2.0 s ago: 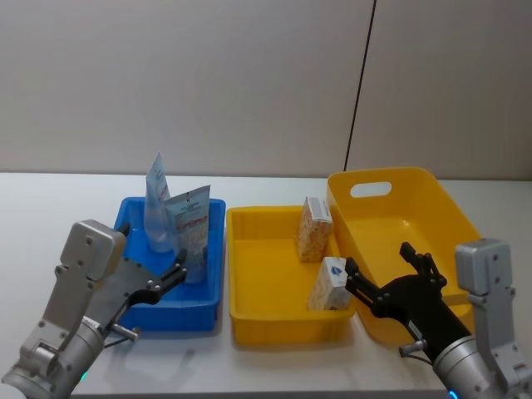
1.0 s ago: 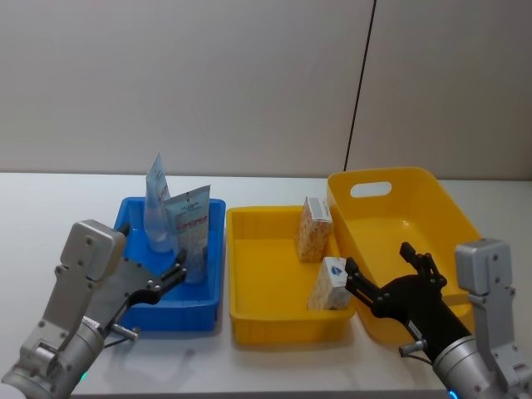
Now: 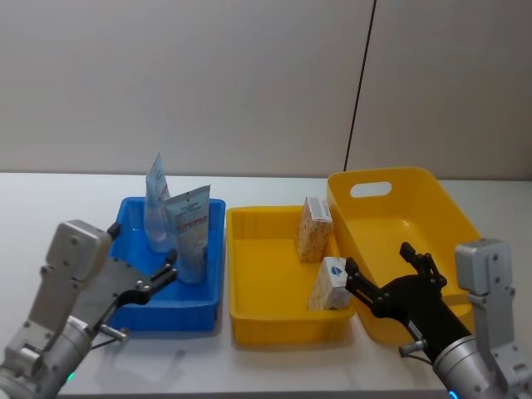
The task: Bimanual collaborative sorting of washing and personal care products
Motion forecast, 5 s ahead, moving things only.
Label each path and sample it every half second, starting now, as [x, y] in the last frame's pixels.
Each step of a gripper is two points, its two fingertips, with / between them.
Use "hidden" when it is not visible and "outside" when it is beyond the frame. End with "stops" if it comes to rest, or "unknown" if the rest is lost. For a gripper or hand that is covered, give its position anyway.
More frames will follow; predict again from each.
robot's left gripper: [120, 226]/[173, 253] [91, 223]/[144, 249] [91, 216]/[140, 241] [103, 216]/[147, 240] [120, 208]/[161, 232] [134, 208]/[173, 232] [148, 206]/[185, 230] [158, 205]/[193, 227] [162, 205]/[197, 227] [164, 205]/[198, 227] [171, 208]/[192, 222]

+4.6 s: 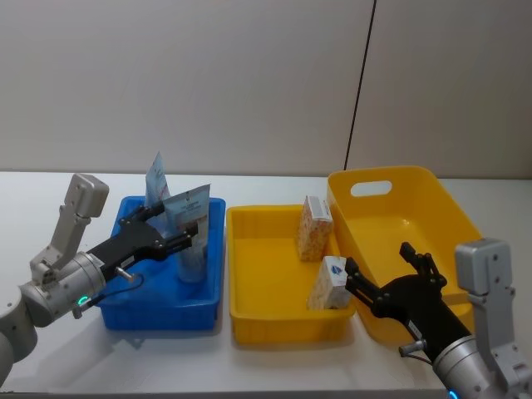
light blue and white tube: [190, 233] [190, 233] [185, 228] [175, 217] [163, 203] [150, 188] [180, 206] [201, 218] [210, 222] [217, 225] [219, 225]
robot's left gripper: [165, 205]/[197, 226] [172, 210]/[191, 221] [177, 215]/[183, 218] [172, 209]/[176, 212] [131, 176]/[134, 178] [123, 167]/[126, 170] [162, 186]/[165, 189] [189, 201]/[192, 204] [197, 203]/[199, 207] stops
robot's right gripper: [349, 260]/[402, 244] [349, 260]/[402, 244] [349, 260]/[402, 244] [349, 260]/[402, 244] [349, 260]/[402, 244] [349, 260]/[402, 244] [349, 260]/[402, 244] [348, 260]/[402, 244] [336, 257]/[388, 240] [297, 260]/[345, 237] [265, 280]/[309, 246]

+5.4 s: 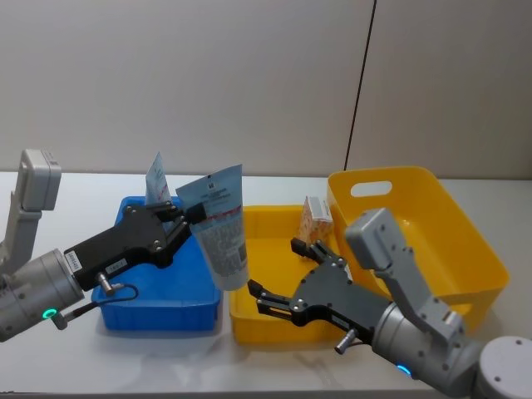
light blue and white tube: [219, 225] [219, 225] [219, 225] [218, 225] [215, 227] [212, 230] [221, 223] [277, 206] [351, 176] [423, 165] [458, 186]
robot's left gripper: [199, 205]/[202, 208] [199, 205]/[202, 208] [199, 205]/[202, 208] [199, 205]/[202, 208] [199, 204]/[202, 208] [199, 203]/[204, 208] [196, 194]/[215, 215] [189, 188]/[220, 223] stops
robot's right gripper: [250, 283]/[292, 242] [222, 282]/[263, 238] [210, 276]/[253, 235] [186, 268]/[229, 229] [181, 257]/[209, 232] [183, 252]/[201, 236] [194, 248]/[209, 235] [253, 225]/[268, 215] [326, 188]/[342, 181] [399, 176]/[415, 172] [433, 203]/[449, 203]

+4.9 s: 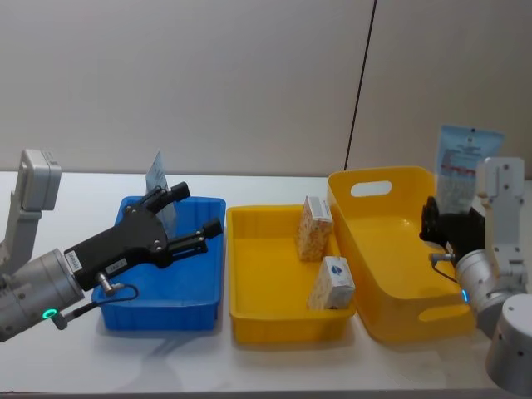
light blue and white tube: [459, 183] [453, 197] [441, 216] [414, 234] [394, 242] stops
robot's left gripper: [189, 188]/[220, 223] [189, 188]/[220, 223] [189, 188]/[220, 223] [189, 188]/[220, 223] [189, 188]/[220, 223] [189, 188]/[220, 223] [189, 188]/[220, 223] [187, 196]/[222, 230] [180, 209]/[220, 241] [167, 219]/[212, 249] [149, 225]/[198, 253]
robot's right gripper: [431, 198]/[447, 197] [428, 214]/[443, 214] [417, 217]/[443, 217] [404, 218]/[453, 218] [402, 217]/[454, 218] [399, 198]/[451, 199] [396, 177]/[447, 177] [381, 202]/[434, 197] [353, 252]/[407, 237] [349, 260]/[402, 244] [349, 261]/[402, 244]

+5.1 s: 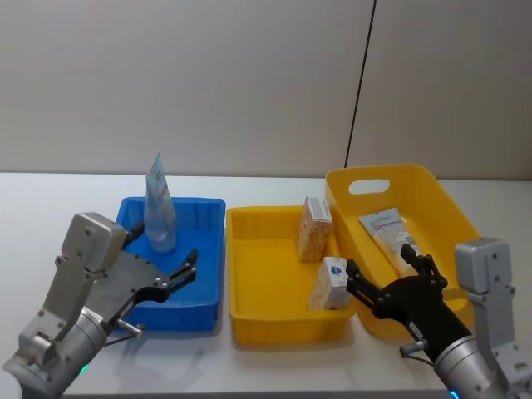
robot's left gripper: [144, 225]/[194, 254] [129, 227]/[183, 254] stops
robot's right gripper: [349, 262]/[403, 246] [353, 278]/[405, 263] [347, 308]/[397, 291] [337, 320]/[387, 302] [324, 320]/[373, 304] [319, 309]/[369, 296] [320, 299]/[370, 289] [315, 291]/[365, 282] [307, 288]/[357, 279] [308, 287]/[347, 280] [318, 286]/[336, 282]

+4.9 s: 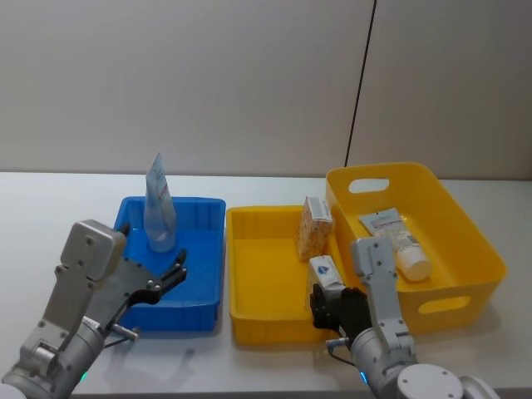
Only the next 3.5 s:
white soap box with blue logo: [324, 287] [325, 268] [353, 216] [381, 164] [412, 146] [433, 189] [433, 246] [432, 280]
robot's right gripper: [317, 286]/[337, 283] [319, 269]/[333, 267] [322, 210]/[333, 208] [364, 134]/[376, 135] [418, 136]/[431, 138] [438, 174]/[451, 176] [436, 216]/[448, 217] [424, 228]/[458, 230]

